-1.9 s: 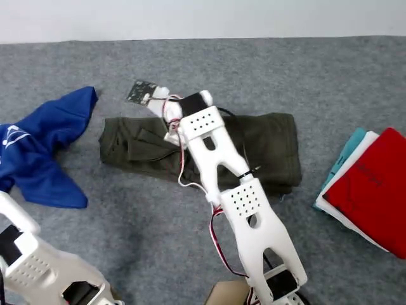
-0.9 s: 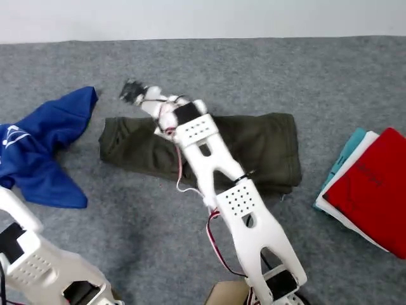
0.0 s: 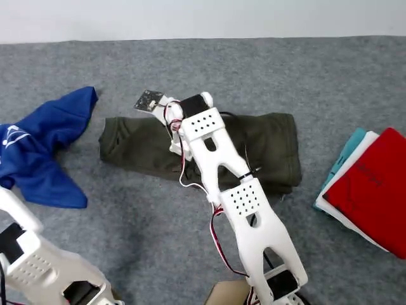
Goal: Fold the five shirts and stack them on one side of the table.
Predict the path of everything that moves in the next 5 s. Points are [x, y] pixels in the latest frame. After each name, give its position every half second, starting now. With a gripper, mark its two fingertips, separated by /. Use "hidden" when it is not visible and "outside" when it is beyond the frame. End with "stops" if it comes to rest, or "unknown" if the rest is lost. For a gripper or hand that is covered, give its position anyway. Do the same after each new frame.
olive green shirt: [204, 151] [204, 151] [204, 151] [204, 151] [205, 152] [206, 153] [228, 152] [205, 151] [185, 148] stops
left gripper: outside outside outside [0, 191]/[4, 188] [0, 191]/[4, 188] [0, 191]/[4, 188] [0, 191]/[4, 188] [0, 191]/[4, 189] [4, 199]/[9, 196] [12, 217]/[21, 215] [18, 227]/[27, 226]
right gripper: [188, 154]/[193, 149] [190, 138]/[196, 133] [219, 141]/[232, 137] [247, 144]/[268, 142] [261, 148]/[278, 147] [265, 152]/[271, 152] [276, 141]/[282, 139] [217, 140]/[223, 137] [174, 140]/[179, 135] [164, 138]/[168, 133] [177, 141]/[182, 137]

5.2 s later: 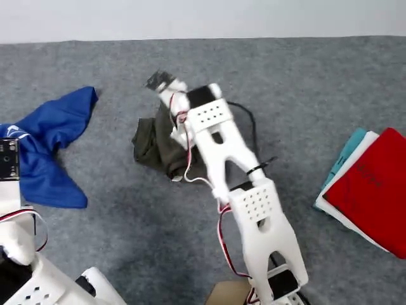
olive green shirt: [183, 146] [181, 145] [181, 146] [179, 146] [177, 147] [176, 147] [174, 148] [175, 148] [175, 147] [177, 149] [177, 149]
right gripper: [189, 146]/[194, 142] [133, 151]/[137, 146] [183, 142]/[188, 137] [188, 140]/[197, 132] [192, 137]/[205, 126] [197, 148]/[210, 137] [187, 166]/[198, 157] [153, 163]/[161, 154] [133, 171]/[140, 162] [154, 151]/[162, 143] [179, 136]/[199, 134]

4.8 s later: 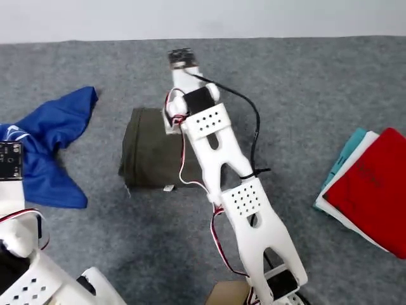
olive green shirt: [177, 149] [177, 149] [177, 149] [176, 149] [175, 150] [175, 152] [185, 169] [216, 180] [236, 165] [233, 159] [229, 152]
right gripper: [177, 135]/[191, 132] [181, 138]/[211, 138] [187, 144]/[218, 144] [187, 152]/[219, 151] [189, 160]/[213, 158] [196, 165]/[207, 162] [209, 175]/[215, 172] [236, 171]/[240, 165] [252, 145]/[259, 140] [239, 136]/[256, 137] [227, 128]/[254, 134]

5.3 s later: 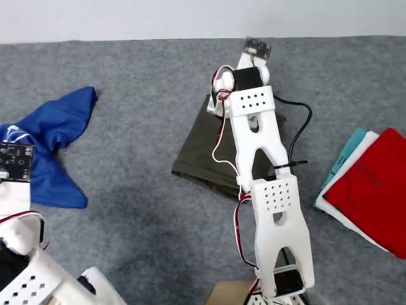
olive green shirt: [227, 148] [227, 148] [227, 148] [227, 148] [228, 148] [239, 154] [280, 143] [315, 144] [345, 156] [361, 174] [366, 181]
right gripper: [219, 123]/[252, 132] [220, 133]/[251, 142] [221, 143]/[249, 152] [225, 150]/[247, 157] [233, 152]/[243, 154] [245, 154]/[252, 155] [276, 137]/[283, 139] [312, 136]/[319, 139] [349, 144]/[355, 148] [374, 158]/[379, 162] [390, 171]/[395, 176]

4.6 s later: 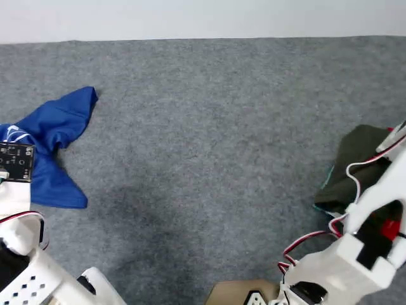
olive green shirt: [364, 177] [367, 182] [368, 183] [369, 184] [369, 184] [368, 186] [366, 188] [365, 189] stops
left gripper: [25, 229]/[35, 229] [25, 229]/[35, 229] [25, 229]/[35, 229] [25, 229]/[35, 229] [25, 229]/[35, 229] [25, 229]/[35, 229] [25, 229]/[35, 229] [25, 229]/[35, 229] [25, 229]/[35, 229] [25, 229]/[35, 229] [19, 223]/[32, 223]
right gripper: [378, 161]/[384, 165] [393, 174]/[398, 179] outside outside outside outside [398, 166]/[405, 176] [391, 162]/[400, 169] [380, 154]/[391, 158] [369, 146]/[383, 146] [354, 151]/[367, 150]

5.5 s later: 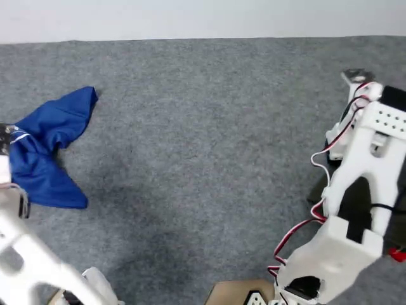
blue shirt with white print: [37, 149] [38, 149] [39, 147] [38, 140] [56, 143] [86, 150] [88, 153] [88, 153] [88, 153] [88, 152] [96, 147]
left gripper: [8, 212]/[28, 212] [20, 196]/[50, 203] [49, 186]/[55, 189] [50, 152]/[56, 154] [110, 114]/[117, 116] [143, 126]/[162, 131] [90, 136]/[126, 143] [38, 162]/[74, 165] [33, 166]/[68, 168] [41, 175]/[75, 179] [70, 187]/[102, 200]
right gripper: [332, 165]/[344, 164] [318, 195]/[327, 194] [318, 195]/[327, 194] [325, 186]/[335, 185] [318, 175]/[327, 173] [288, 172]/[299, 168] [243, 175]/[258, 166] [203, 174]/[221, 160] [185, 172]/[202, 158] [182, 156]/[188, 150] [196, 125]/[202, 120]

